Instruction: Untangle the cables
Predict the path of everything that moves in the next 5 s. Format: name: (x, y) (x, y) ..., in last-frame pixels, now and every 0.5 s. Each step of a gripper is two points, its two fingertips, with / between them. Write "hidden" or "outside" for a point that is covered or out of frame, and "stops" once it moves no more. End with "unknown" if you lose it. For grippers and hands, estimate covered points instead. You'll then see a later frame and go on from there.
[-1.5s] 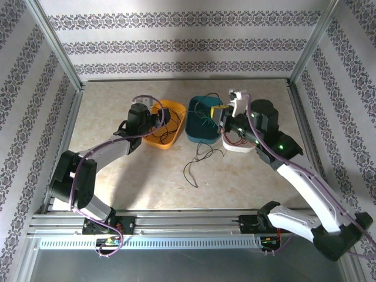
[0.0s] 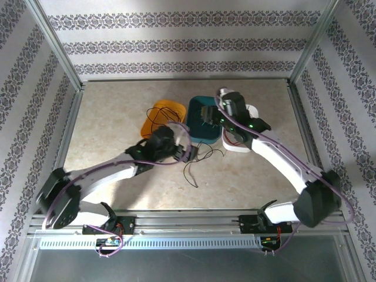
black cable: (200, 161) (200, 161) (195, 150) (183, 132) (170, 128) (166, 117) (166, 105) (164, 120) (166, 125) stops
robot's left gripper: (178, 138)/(195, 147) (208, 148)/(217, 157) (212, 145)/(213, 145) (175, 94)/(175, 94) (166, 109)/(166, 109) (167, 101)/(167, 101) (168, 88)/(168, 88) (164, 109)/(164, 109) (160, 115)/(174, 119) (130, 103)/(152, 103) (89, 148)/(110, 142)
robot's right gripper: (205, 110)/(217, 110) (236, 123)/(246, 127) (236, 124)/(246, 127) (235, 126)/(245, 130) (235, 126)/(245, 130) (235, 128)/(245, 132) (235, 130)/(245, 133) (235, 130)/(246, 134) (235, 131)/(246, 134) (247, 133)/(263, 138) (245, 131)/(266, 132)

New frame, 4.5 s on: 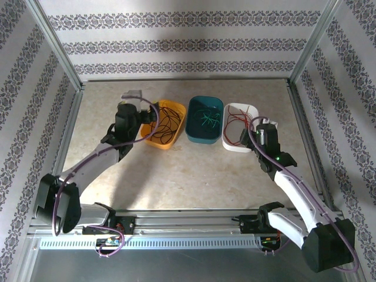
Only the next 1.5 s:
robot's left gripper: (132, 102)/(154, 102) (89, 147)/(110, 141) (104, 134)/(125, 132) (107, 134)/(128, 133)
robot's right gripper: (247, 133)/(263, 138) (245, 132)/(266, 133) (247, 129)/(267, 130) (245, 127)/(265, 128)

